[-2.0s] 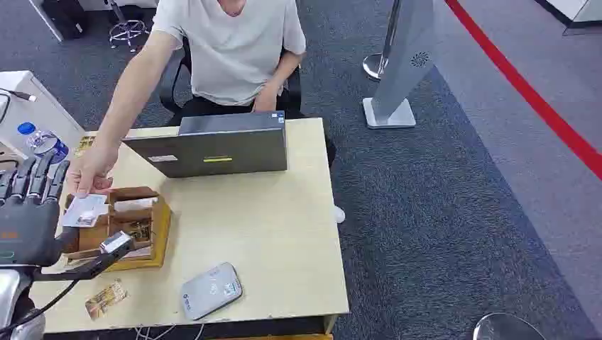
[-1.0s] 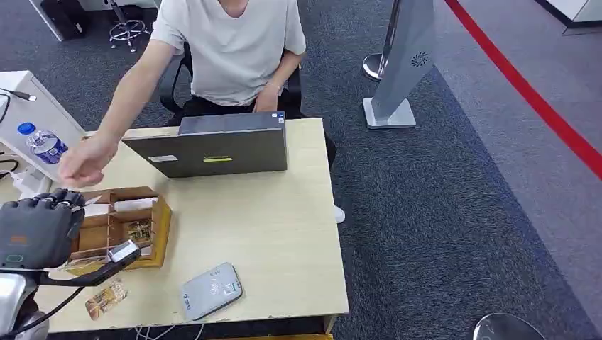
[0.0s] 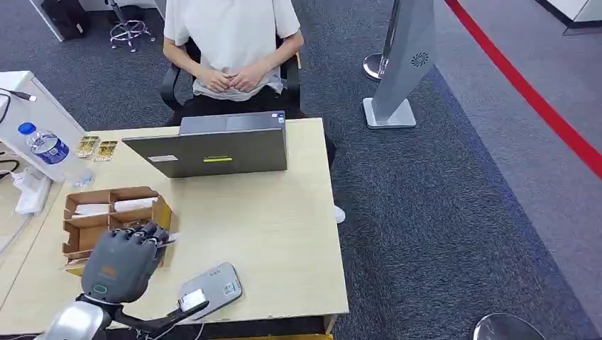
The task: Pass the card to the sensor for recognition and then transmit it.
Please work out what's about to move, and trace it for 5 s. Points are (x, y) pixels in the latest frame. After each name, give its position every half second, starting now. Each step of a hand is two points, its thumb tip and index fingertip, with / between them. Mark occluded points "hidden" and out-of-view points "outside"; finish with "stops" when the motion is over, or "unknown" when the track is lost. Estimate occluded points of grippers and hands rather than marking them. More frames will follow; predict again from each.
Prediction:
white ID card: (162, 242) (178, 255) (174, 263) (180, 274) (189, 286) (195, 293) hidden hidden hidden (56, 173) (78, 170)
robot hand: (160, 249)/(165, 236) (175, 262)/(180, 250) (175, 268)/(179, 255) (181, 279)/(185, 267) (189, 291)/(194, 280) (171, 283)/(175, 272) (114, 243)/(118, 230) (57, 203)/(60, 189) (14, 177)/(18, 164) (45, 180)/(49, 168) (72, 180)/(79, 167)
human hand on the left: (232, 75)/(229, 87) (190, 115)/(181, 120) stops
human hand on the right: (227, 75)/(229, 86) (278, 108)/(284, 114) (276, 110)/(283, 116) (277, 110)/(283, 116) (278, 110)/(284, 116) (255, 110)/(260, 119) (196, 110)/(199, 127) (136, 110)/(138, 134) (60, 130)/(64, 155) (59, 167)/(59, 178) (78, 163)/(81, 174)

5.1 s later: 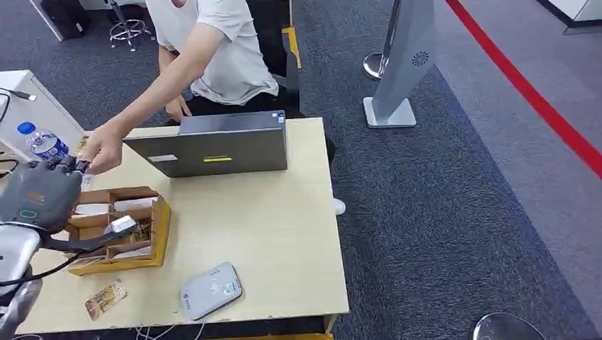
white ID card: (83, 169) (130, 124) (154, 130) (161, 132) stops
robot hand: (77, 179)/(84, 166) (123, 215)/(141, 166) (133, 301)/(147, 242) (106, 326)/(118, 270) (104, 323)/(112, 265) (103, 321)/(106, 259) (109, 315)/(111, 252) (135, 306)/(142, 246) (113, 318)/(121, 256) (97, 326)/(103, 262) (83, 327)/(86, 261)
human hand on the right: (82, 161)/(86, 172) (139, 123)/(138, 134) (146, 122)/(148, 134) (152, 125)/(150, 134) (154, 125)/(152, 134) (157, 124)/(154, 133) stops

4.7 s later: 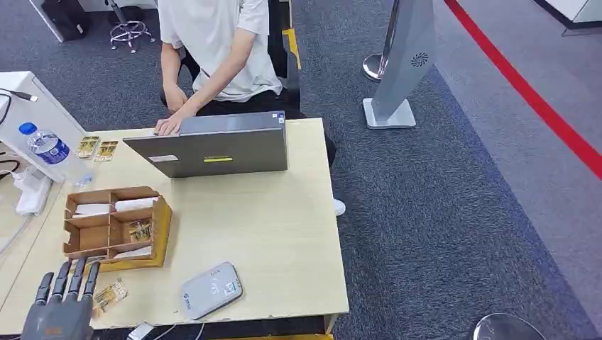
robot hand: (91, 329)/(96, 263) (78, 327)/(80, 260) (64, 324)/(63, 257) (52, 317)/(48, 251) (46, 308)/(39, 244) (50, 301)/(42, 238) (62, 292)/(53, 230) (68, 291)/(60, 231) (72, 296)/(66, 235) (78, 300)/(72, 240) (81, 302)/(74, 243)

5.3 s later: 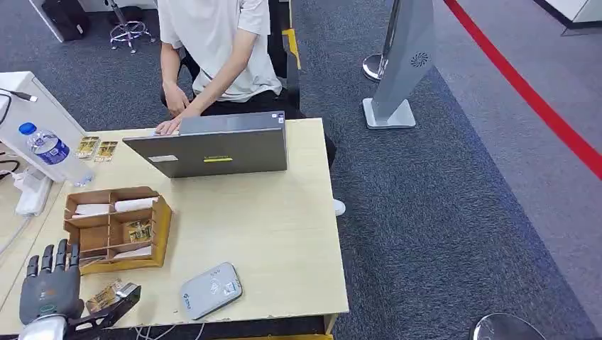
yellow printed card: (87, 260) (87, 260) (87, 260) (87, 260) (87, 260) (87, 260) (87, 260) (83, 259) (74, 254) (54, 242) (26, 214)
robot hand: (82, 303)/(75, 245) (77, 302)/(71, 244) (73, 296)/(65, 237) (74, 289)/(65, 230) (79, 283)/(69, 224) (81, 277)/(72, 229) (83, 268)/(77, 249) (78, 265)/(74, 251) (69, 260)/(65, 246) (52, 247)/(47, 233) (24, 219)/(19, 202)
human hand on the right: (163, 125)/(156, 131) (163, 125)/(156, 131) (163, 125)/(156, 131) (163, 125)/(156, 131) (163, 125)/(156, 131) (163, 125)/(156, 131) (163, 125)/(156, 131) (163, 125)/(156, 131) (144, 128)/(137, 137) (99, 141)/(95, 156) (66, 166)/(68, 189)

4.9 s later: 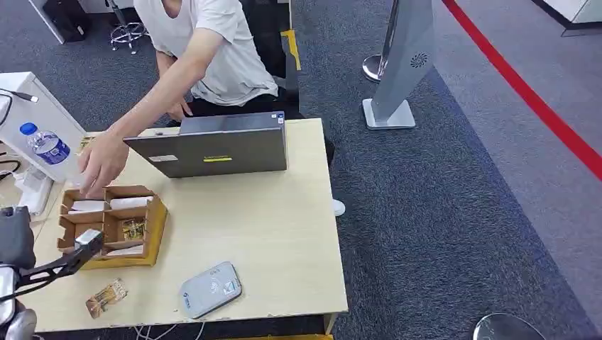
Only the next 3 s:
yellow printed card: (29, 224) (11, 176) (55, 150) (100, 125) (122, 129) (143, 133) hidden
robot hand: (28, 228)/(24, 212) (8, 183)/(2, 163) (45, 181)/(40, 139) (82, 179)/(78, 115) outside outside outside
human hand on the right: (80, 168)/(82, 193) (12, 160)/(14, 177) (56, 140)/(60, 152) (100, 121)/(106, 128) (119, 125)/(123, 132) (139, 128)/(141, 136) (148, 130)/(145, 138)

